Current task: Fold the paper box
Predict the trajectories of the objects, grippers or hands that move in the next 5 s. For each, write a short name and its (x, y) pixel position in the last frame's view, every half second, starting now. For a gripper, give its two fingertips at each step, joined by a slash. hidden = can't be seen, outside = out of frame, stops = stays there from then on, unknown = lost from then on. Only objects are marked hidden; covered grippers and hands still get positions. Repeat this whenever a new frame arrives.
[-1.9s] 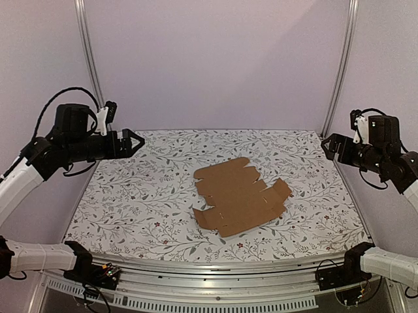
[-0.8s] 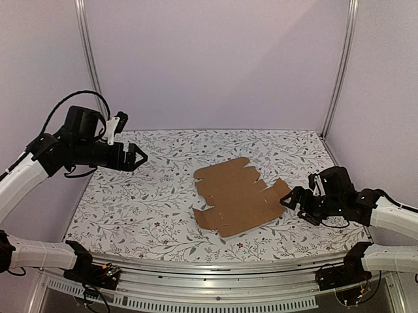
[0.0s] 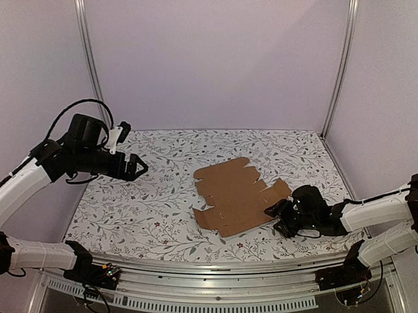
brown cardboard box blank: (239, 198) (239, 198) (238, 197) (233, 193) (225, 177) (220, 189) (223, 196) (229, 195) (227, 200) (225, 212) (223, 221)
robot's left gripper: (126, 165)/(148, 169) (126, 165)/(147, 170) (127, 166)/(148, 170) (126, 165)/(148, 170) (121, 157)/(143, 161) (113, 141)/(134, 144) (125, 142)/(143, 146) (132, 148)/(150, 151) (131, 153)/(151, 156) (141, 180)/(160, 179) (165, 190)/(180, 193)
robot's right gripper: (265, 211)/(274, 225) (261, 210)/(265, 221) (264, 216)/(265, 220) (264, 213)/(264, 213) (258, 181)/(258, 181) (259, 161)/(259, 161) (266, 195)/(266, 195) (255, 174)/(255, 174) (232, 171)/(232, 170) (222, 179)/(222, 178) (222, 182)/(222, 181)

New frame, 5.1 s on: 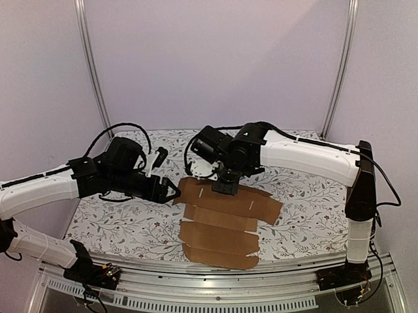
robot's left gripper: (166, 191)/(180, 194) (177, 191)/(184, 193) (180, 192)/(180, 192) (178, 192)/(178, 192) (178, 194)/(178, 195) (177, 193)/(177, 193) (177, 194)/(177, 194) (177, 194)/(177, 194) (177, 194)/(177, 194) (174, 191)/(176, 192) (162, 180)/(176, 186)
robot's right gripper: (222, 182)/(222, 182) (221, 183)/(221, 183) (220, 186)/(221, 182) (236, 193)/(243, 170) (250, 188)/(254, 163) (247, 188)/(249, 170) (244, 187)/(246, 174) (242, 188)/(243, 179) (242, 187)/(242, 181) (242, 186)/(242, 185) (241, 187)/(241, 186)

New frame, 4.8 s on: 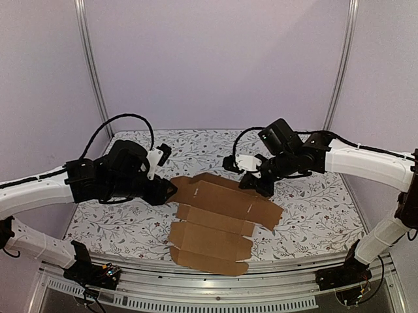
brown cardboard box blank: (217, 223) (219, 219) (217, 217) (215, 215) (212, 214) (210, 213) (208, 212) (211, 211) (210, 213) (209, 217) (209, 217)
robot's left gripper: (164, 184)/(176, 190) (166, 175)/(178, 179) (183, 170)/(184, 170) (191, 174)/(191, 174) (199, 175)/(199, 175) (205, 174)/(205, 174) (206, 170)/(206, 170) (189, 177)/(189, 177) (172, 190)/(172, 190) (169, 189)/(169, 189) (170, 195)/(170, 195)
robot's right gripper: (241, 187)/(241, 186) (239, 183)/(239, 183) (235, 184)/(235, 184) (234, 182)/(234, 182) (233, 182)/(233, 182) (231, 181)/(232, 181) (230, 182)/(230, 182) (233, 181)/(233, 181) (232, 183)/(232, 183) (229, 187)/(229, 187) (230, 188)/(230, 188)

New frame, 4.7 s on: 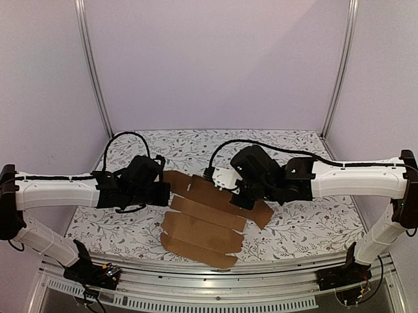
brown cardboard box blank: (209, 218) (208, 216) (208, 214) (207, 214) (205, 213) (201, 213) (201, 213) (199, 214) (199, 213) stops
robot's left gripper: (168, 192)/(168, 192) (172, 197)/(172, 197) (170, 197)/(171, 197) (156, 185)/(157, 185) (153, 196)/(153, 196) (160, 194)/(160, 194) (166, 190)/(166, 190) (170, 188)/(170, 188) (174, 193)/(174, 193) (180, 199)/(180, 199) (177, 197)/(177, 197)

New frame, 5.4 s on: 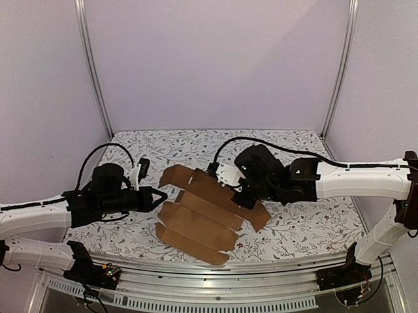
brown cardboard box blank: (206, 213) (216, 224) (220, 229) (221, 231) (219, 232) (219, 233) (220, 235) stops
robot's left gripper: (167, 196)/(167, 196) (153, 198)/(153, 198) (155, 200)/(156, 200) (163, 209)/(163, 209) (172, 213)/(172, 213) (181, 208)/(181, 208) (182, 215)/(182, 215) (182, 220)/(184, 220) (183, 223)/(184, 223) (183, 224)/(186, 225) (184, 226)/(187, 227)
robot's right gripper: (231, 186)/(231, 186) (231, 193)/(231, 192) (229, 201)/(229, 201) (227, 203)/(227, 203) (225, 204)/(225, 204) (224, 206)/(224, 206) (224, 207)/(224, 207) stops

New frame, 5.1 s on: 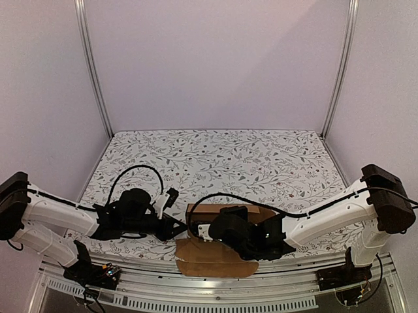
brown cardboard box blank: (221, 237) (221, 237) (220, 237) (219, 238) (218, 239) (218, 241) (218, 248) (220, 251) (223, 253) (226, 253) (228, 254)
robot's left gripper: (184, 226)/(187, 228) (186, 226)/(190, 228) (185, 222)/(193, 227) (186, 220)/(197, 226) (188, 220)/(196, 224) (189, 220)/(191, 222) (193, 213)/(195, 214) (200, 213)/(200, 214) (215, 214)/(215, 215) (220, 214)/(221, 215) (220, 214)/(221, 214)
robot's right gripper: (224, 209)/(224, 209) (224, 209)/(224, 209) (225, 210)/(225, 210) (224, 211)/(224, 211) (224, 213)/(224, 212) (224, 212)/(224, 211) (217, 222)/(221, 204) (230, 205)/(242, 182) (234, 194)/(242, 185) (227, 195)/(227, 195) (223, 202)/(223, 202)

